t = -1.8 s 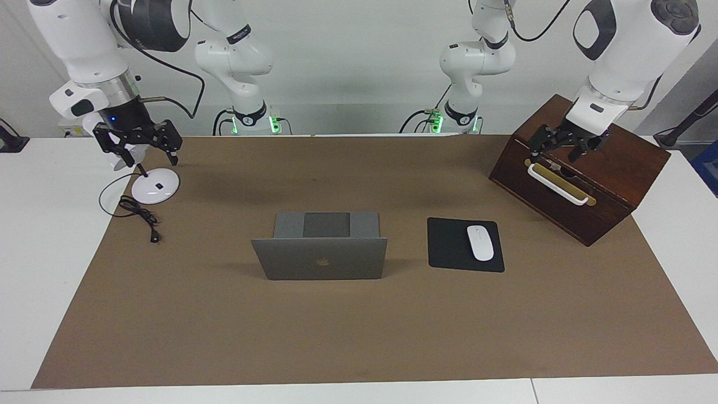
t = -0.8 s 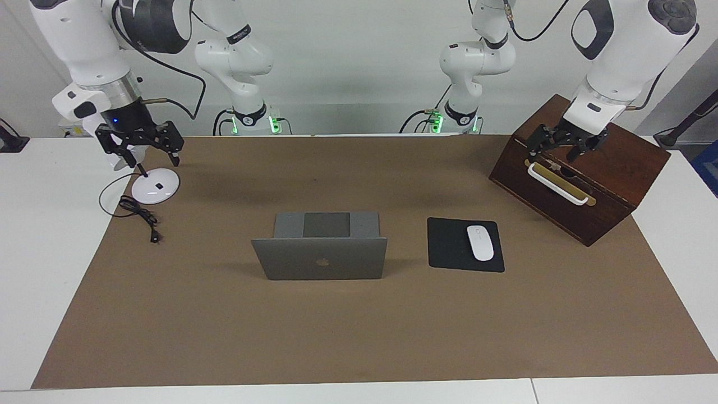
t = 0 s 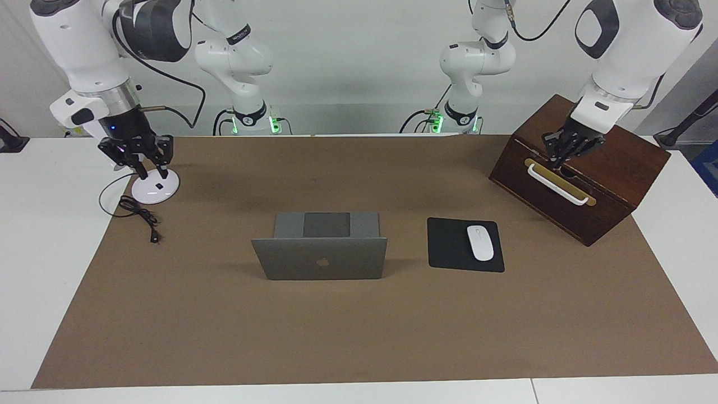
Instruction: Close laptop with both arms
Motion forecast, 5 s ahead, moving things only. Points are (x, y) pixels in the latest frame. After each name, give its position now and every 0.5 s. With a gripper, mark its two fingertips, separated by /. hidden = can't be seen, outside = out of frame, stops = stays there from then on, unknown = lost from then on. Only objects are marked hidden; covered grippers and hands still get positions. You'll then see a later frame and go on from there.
robot's left gripper: (552, 165)/(557, 165) (560, 181)/(561, 181) (529, 187)/(530, 187) (464, 188)/(464, 188) (413, 175)/(414, 175) (387, 179)/(387, 179) (374, 194)/(374, 194) (373, 203)/(374, 203) (371, 214)/(371, 214) (372, 221)/(372, 221) (372, 222)/(372, 222)
robot's right gripper: (144, 177)/(165, 176) (135, 190)/(136, 190) (186, 241)/(187, 241) (273, 243)/(273, 243) (306, 242)/(306, 242) (310, 247)/(310, 247) (299, 254)/(300, 254) (300, 256)/(300, 256) (301, 258)/(301, 258) stops

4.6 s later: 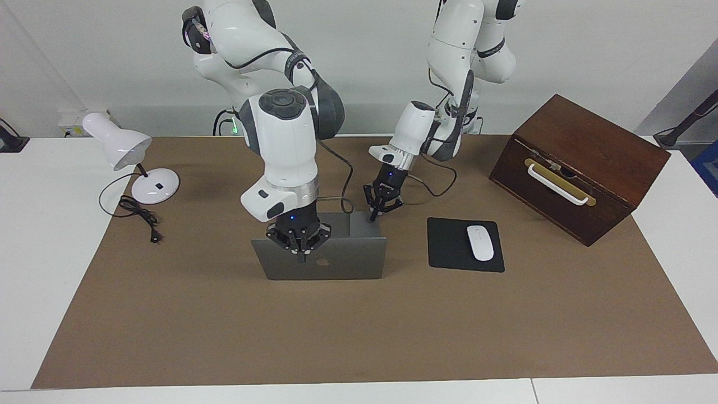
robot's right gripper: (301, 260)/(302, 260) (300, 262)/(300, 262) (304, 261)/(304, 261) (312, 248)/(312, 248) (306, 224)/(306, 224) (304, 217)/(304, 217) (306, 220)/(306, 220) (300, 218)/(301, 218) (232, 205)/(232, 205) (155, 178)/(155, 178) (158, 173)/(158, 173)

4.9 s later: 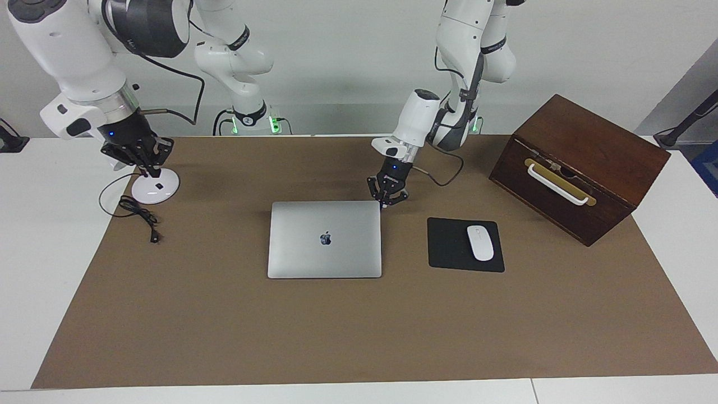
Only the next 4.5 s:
robot's left gripper: (377, 214)/(377, 214) (387, 189)/(388, 190) (419, 154)/(419, 154) (470, 139)/(470, 139) (519, 143)/(526, 143) (541, 143)/(575, 143) (548, 159)/(583, 159) (543, 160)/(579, 161) (547, 154)/(584, 154) (545, 151)/(581, 151)
robot's right gripper: (156, 174)/(157, 174) (157, 170)/(161, 170) (132, 166)/(168, 167) (129, 163)/(171, 165) stops

